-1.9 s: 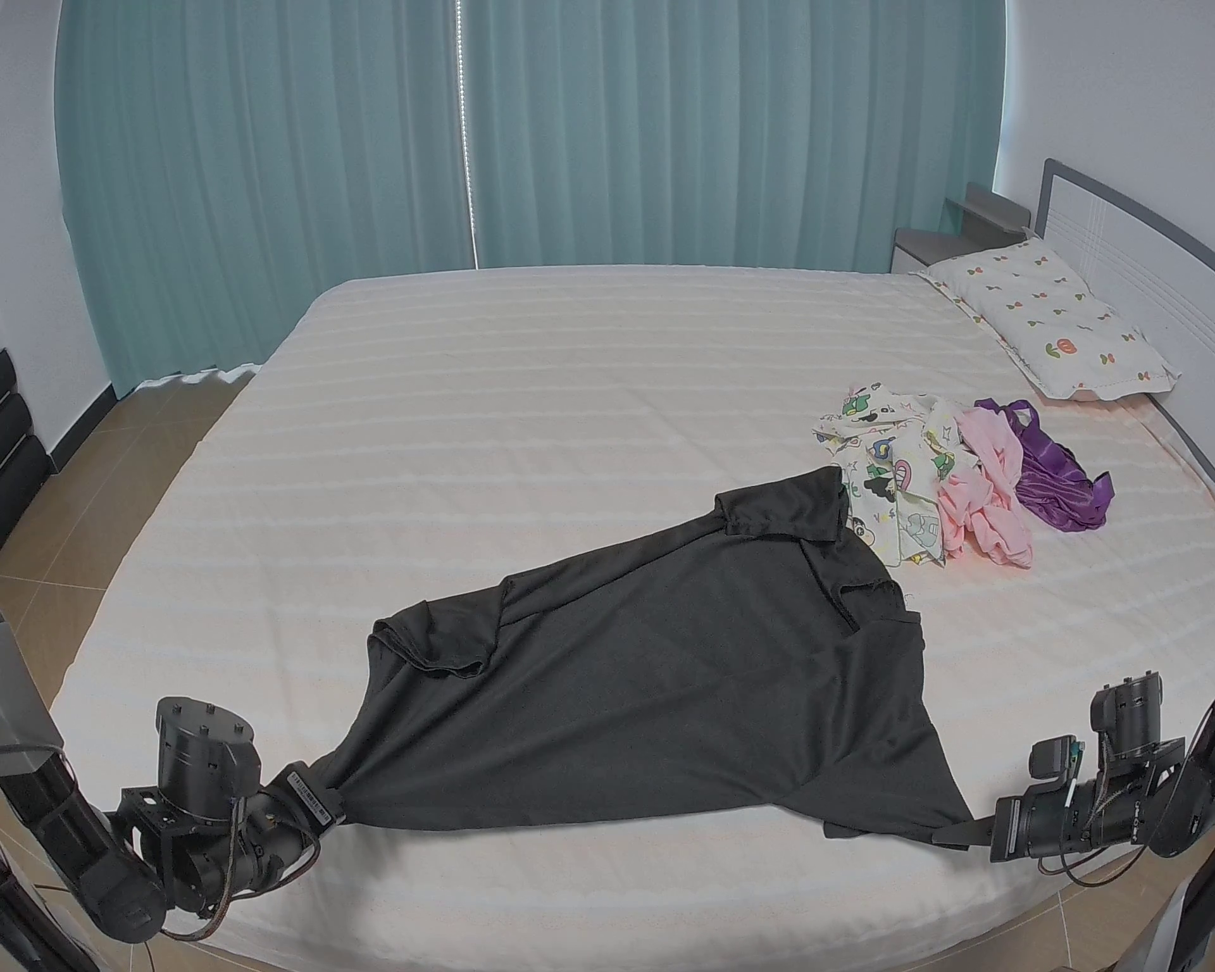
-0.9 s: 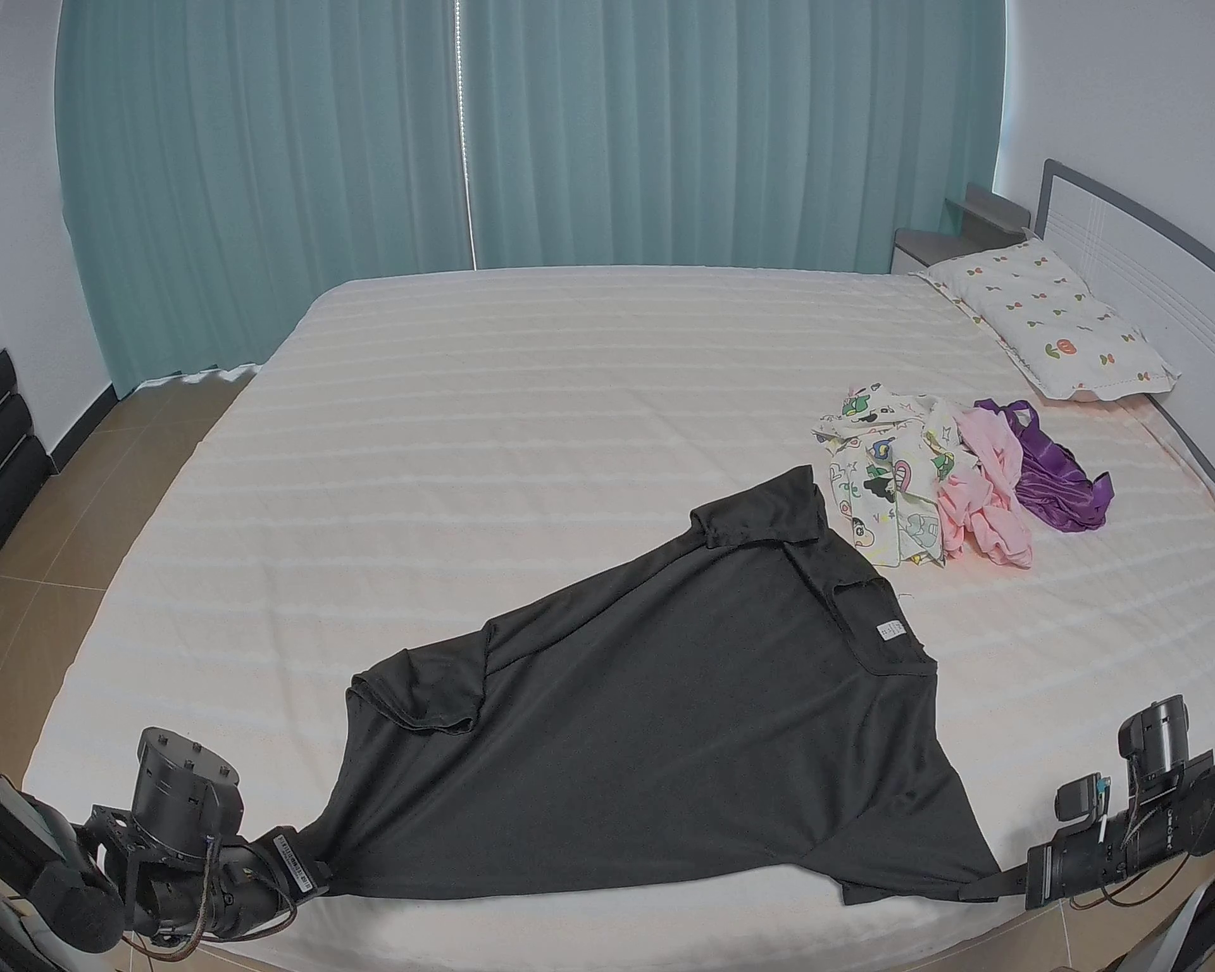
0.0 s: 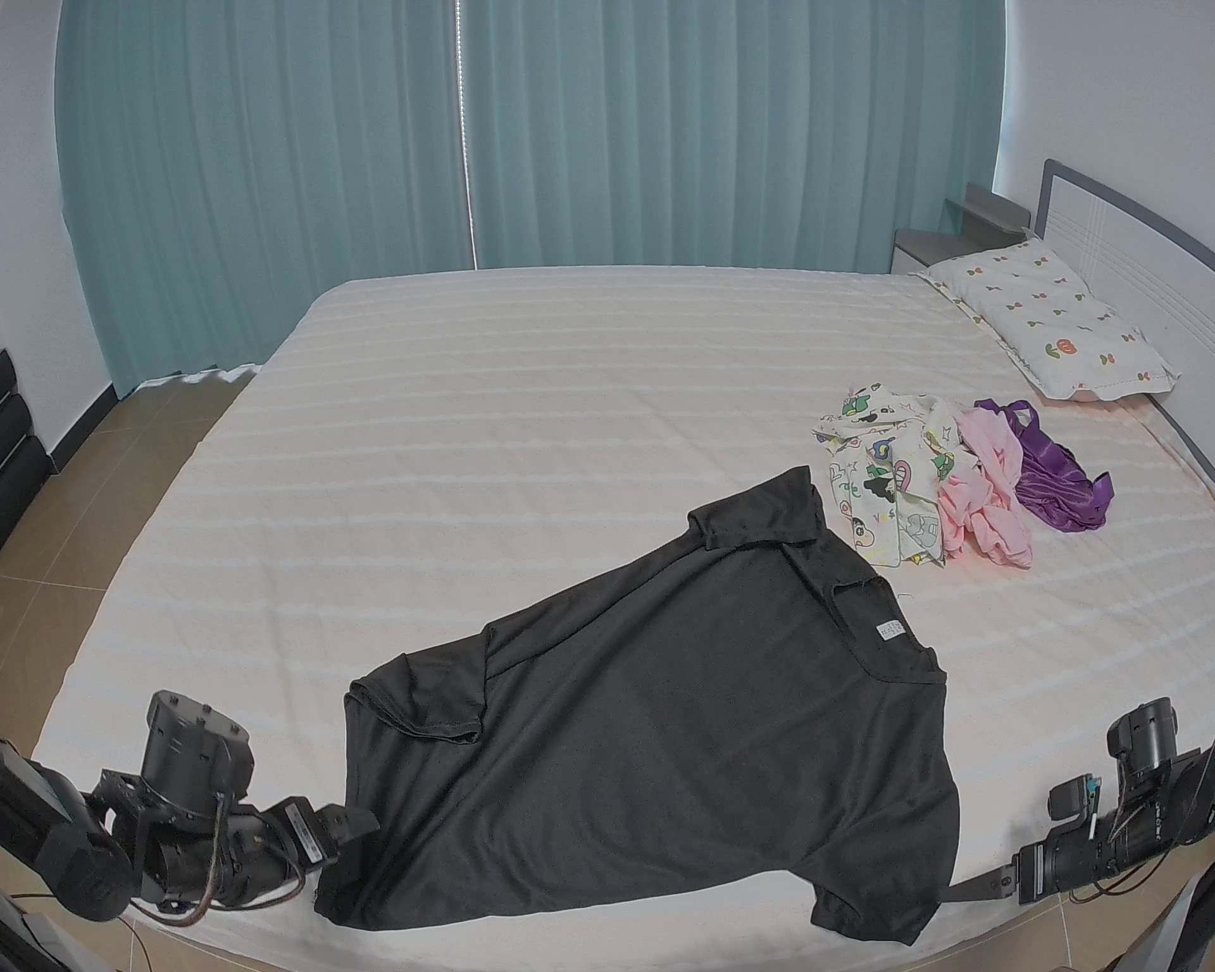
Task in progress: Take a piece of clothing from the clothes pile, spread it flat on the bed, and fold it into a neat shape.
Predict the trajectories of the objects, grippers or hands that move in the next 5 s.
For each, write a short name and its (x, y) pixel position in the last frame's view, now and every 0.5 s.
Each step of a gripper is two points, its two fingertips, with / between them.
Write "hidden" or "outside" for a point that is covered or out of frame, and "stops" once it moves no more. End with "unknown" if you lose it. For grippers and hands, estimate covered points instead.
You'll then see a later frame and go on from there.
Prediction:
black T-shirt: (661, 735) (661, 735) (661, 735) (661, 735) (661, 735) (649, 723) (633, 706) stops
robot's left gripper: (295, 866)/(373, 828) (310, 713)/(378, 647) (387, 726)/(461, 671) (415, 704)/(484, 647) (428, 703)/(467, 672) (399, 612)/(402, 607) (382, 559)/(385, 555) (345, 590)/(374, 538) (333, 569)/(370, 497) (327, 552)/(363, 475) (362, 585)/(398, 508)
robot's right gripper: (941, 894)/(990, 880) (952, 771)/(997, 791) (924, 661)/(967, 716) (896, 691)/(943, 742) (895, 689)/(941, 740) (894, 694)/(940, 744) (892, 706)/(939, 755) (891, 704)/(937, 753) (889, 710)/(936, 758) stops

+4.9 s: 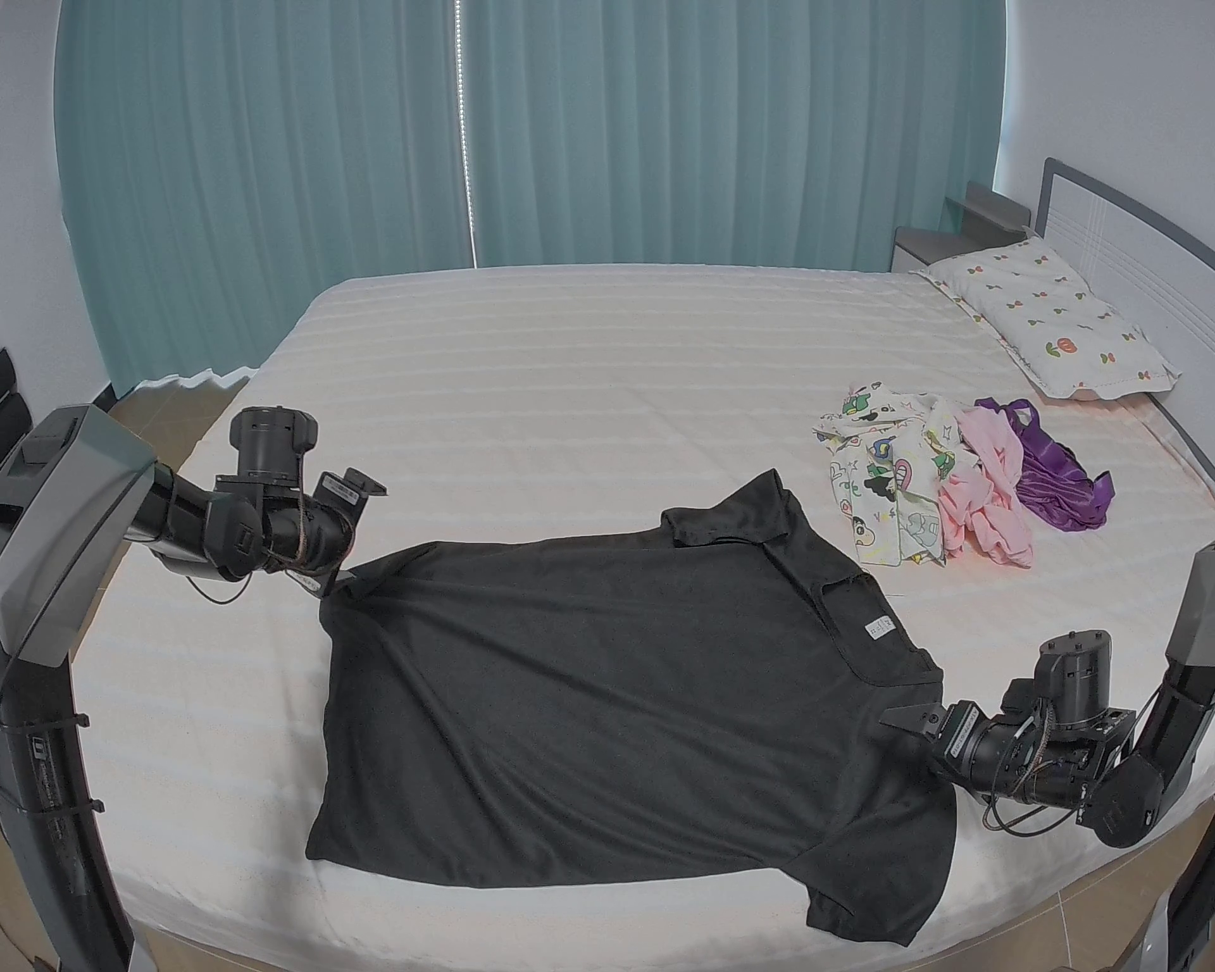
robot's left gripper: (350, 573)/(384, 495) (380, 606)/(421, 533) (362, 573)/(403, 506) (330, 497)/(363, 429) (318, 557)/(367, 504) (330, 559)/(367, 525) (322, 515)/(325, 512) (303, 521)/(339, 480) (298, 549)/(340, 483) (287, 660)/(324, 582) (294, 736)/(322, 654)
robot's right gripper: (886, 714)/(934, 761) (882, 717)/(931, 764) (882, 719)/(930, 765) (882, 720)/(931, 767) (882, 725)/(931, 771) (881, 727)/(930, 772) (882, 708)/(928, 753) (880, 722)/(926, 765) (884, 690)/(925, 737) (867, 645)/(912, 697) (794, 496)/(839, 564)

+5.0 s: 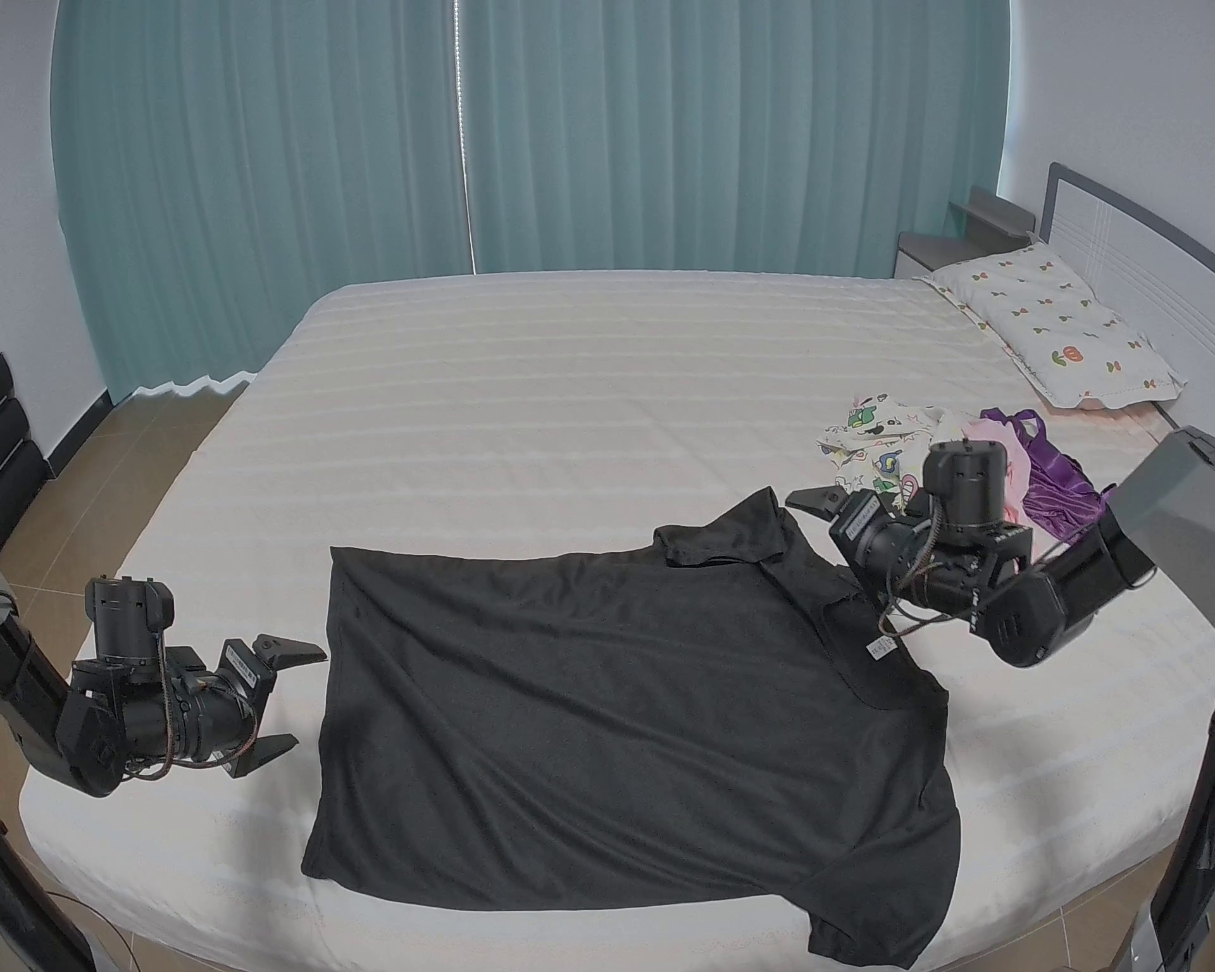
black T-shirt: (625, 721) (626, 712) (626, 707) (626, 705) (626, 703) (626, 702) (627, 676) (628, 643) stops
robot's left gripper: (294, 736)/(322, 654) (298, 759)/(325, 678) (299, 766)/(326, 684) (300, 769)/(327, 688) (300, 771)/(327, 690) (299, 779)/(325, 697) (305, 808)/(335, 729) (336, 784)/(375, 711) (357, 780)/(395, 706) (349, 768)/(384, 692) (362, 754)/(368, 742)
robot's right gripper: (794, 496)/(839, 564) (739, 496)/(785, 564) (735, 486)/(780, 549) (749, 412)/(783, 475) (779, 420)/(814, 483) (813, 501)/(859, 565) (881, 622)/(924, 685) (905, 689)/(941, 749) (900, 698)/(936, 756) (895, 706)/(933, 763) (895, 714)/(933, 770)

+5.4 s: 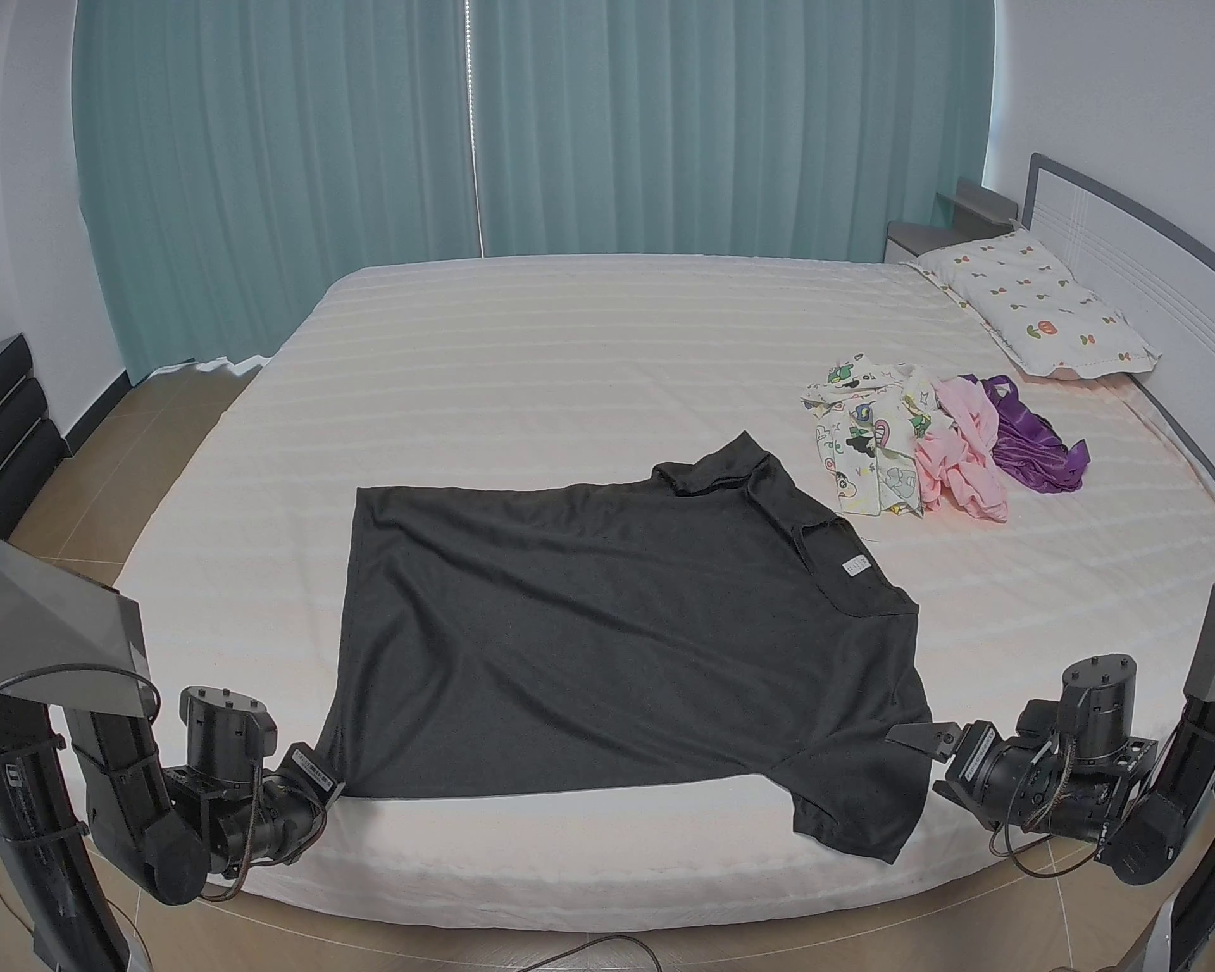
robot's left gripper: (340, 788)/(342, 784) (317, 804)/(319, 801) (331, 798)/(333, 794) stops
robot's right gripper: (895, 729)/(938, 780) (897, 742)/(943, 787) (883, 715)/(927, 760) (892, 689)/(909, 705) (884, 648)/(887, 649) (874, 639)/(916, 670) (903, 713)/(942, 757) (865, 764)/(912, 808) (838, 753)/(883, 806) (825, 768)/(872, 818) (817, 740)/(861, 797)

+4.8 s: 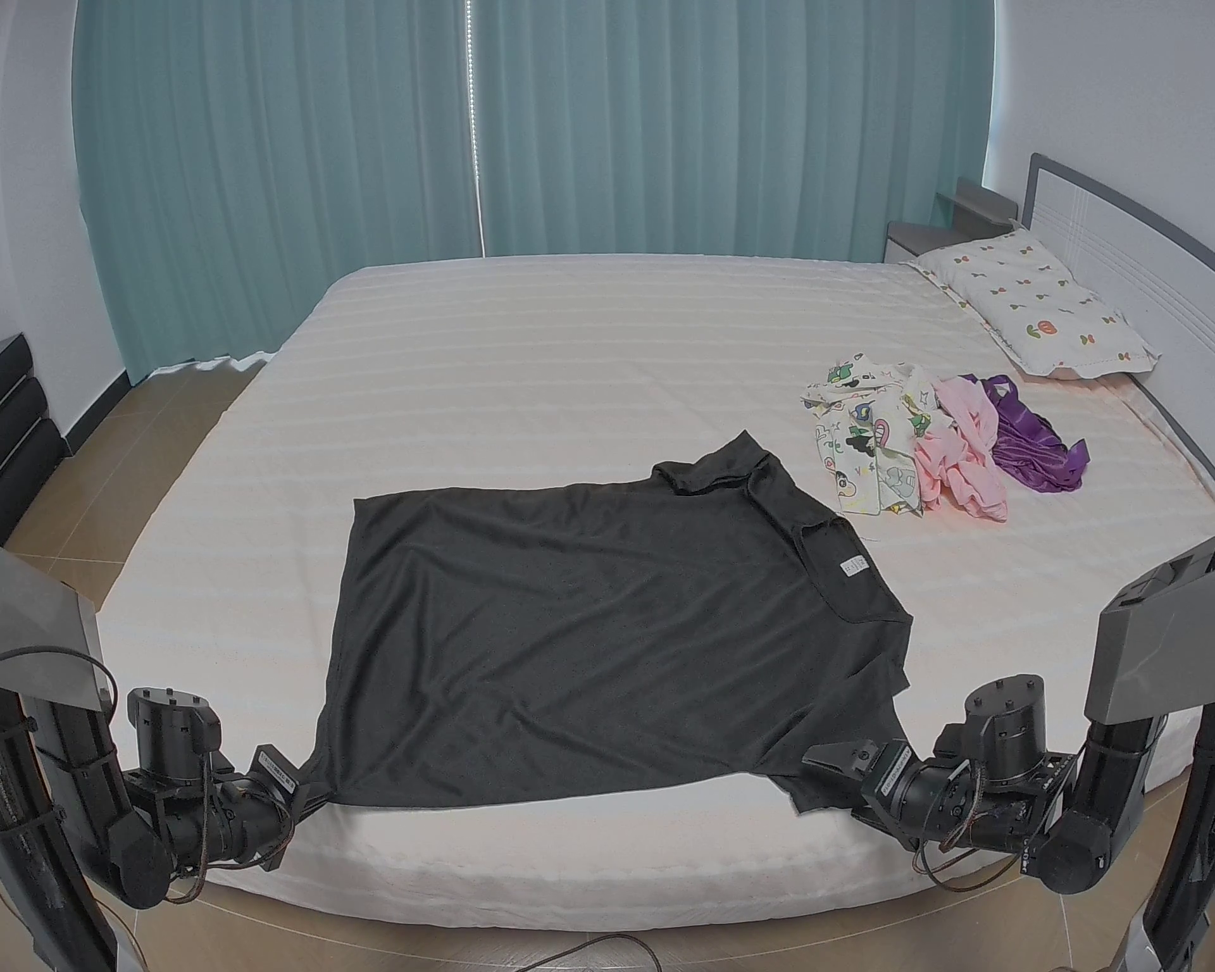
black T-shirt: (613, 638) (614, 639) (615, 641) (614, 656) (612, 683) (606, 684) (599, 665) (597, 653) stops
robot's left gripper: (328, 794)/(330, 790) (328, 794)/(330, 790) (327, 793)/(329, 789) (315, 817)/(317, 813) (314, 869)/(317, 865) (305, 882)/(308, 879) (304, 799)/(308, 796) (309, 755)/(312, 751) (284, 749)/(287, 745) (276, 749)/(279, 746) (302, 714)/(305, 710)
robot's right gripper: (812, 750)/(856, 806) (834, 751)/(849, 772) (861, 790)/(864, 793) (893, 813)/(896, 815) (922, 833)/(925, 835) (937, 819)/(940, 821) (919, 692)/(922, 694) (909, 583)/(912, 585) (897, 631)/(900, 632) (898, 673)/(902, 673) (870, 595)/(874, 595)

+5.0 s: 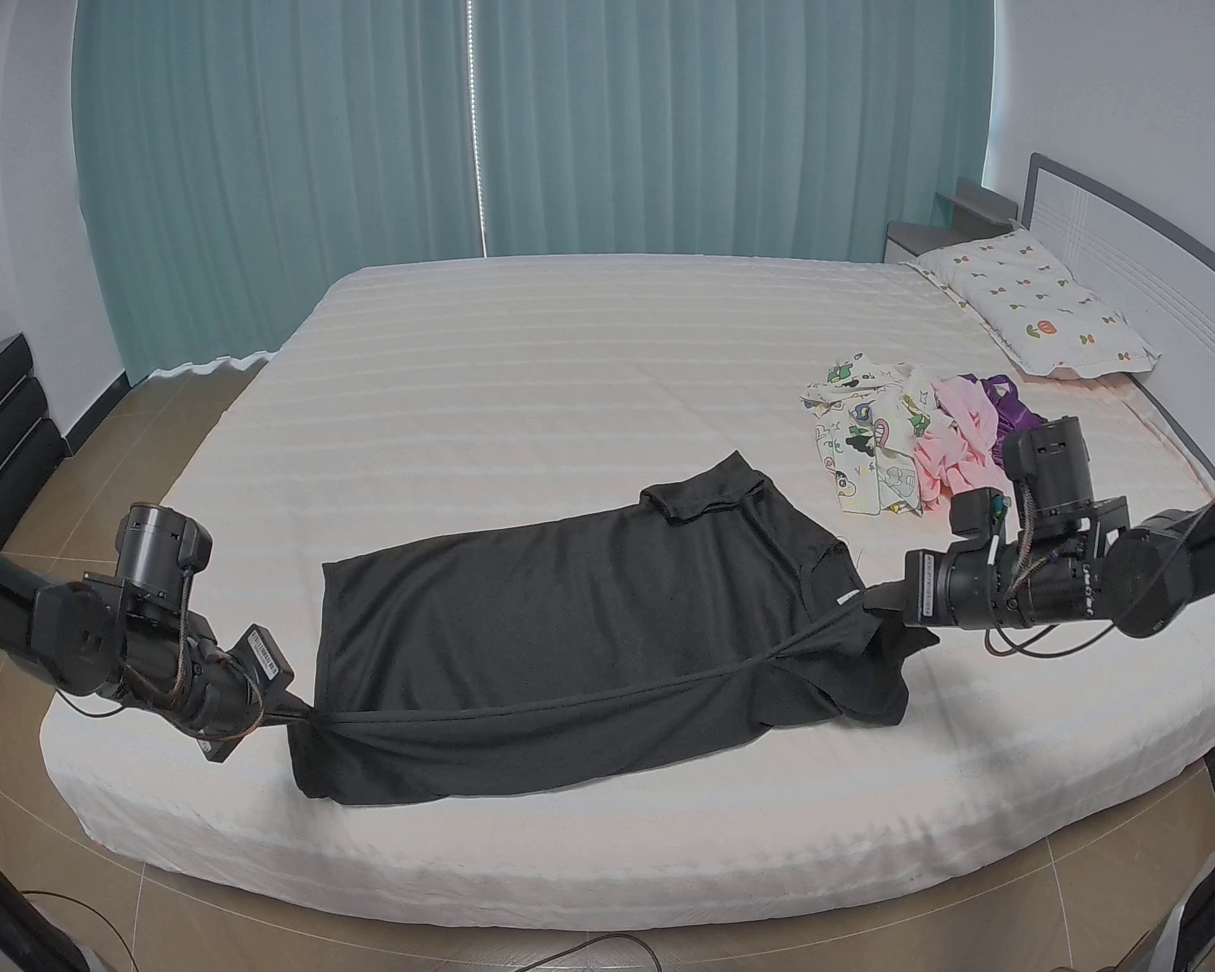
black T-shirt: (596, 649) (596, 647) (596, 645) (596, 644) (596, 644) (596, 649) (596, 674) (599, 692) (602, 716) stops
robot's left gripper: (302, 714)/(305, 710) (330, 674)/(333, 670) (339, 674)/(345, 665) (302, 705)/(350, 631) (297, 755)/(344, 678) (302, 763)/(344, 683) (299, 745)/(340, 665) (301, 752)/(343, 673) (271, 741)/(325, 679) (281, 742)/(344, 720) (296, 767)/(357, 755)
robot's right gripper: (870, 595)/(874, 595) (832, 584)/(836, 584) (816, 588)/(819, 588) (823, 623)/(827, 623) (789, 668)/(868, 687) (873, 633)/(935, 678) (879, 651)/(932, 694) (875, 671)/(929, 712) (877, 669)/(931, 711) (874, 674)/(929, 715) (871, 690)/(927, 728)

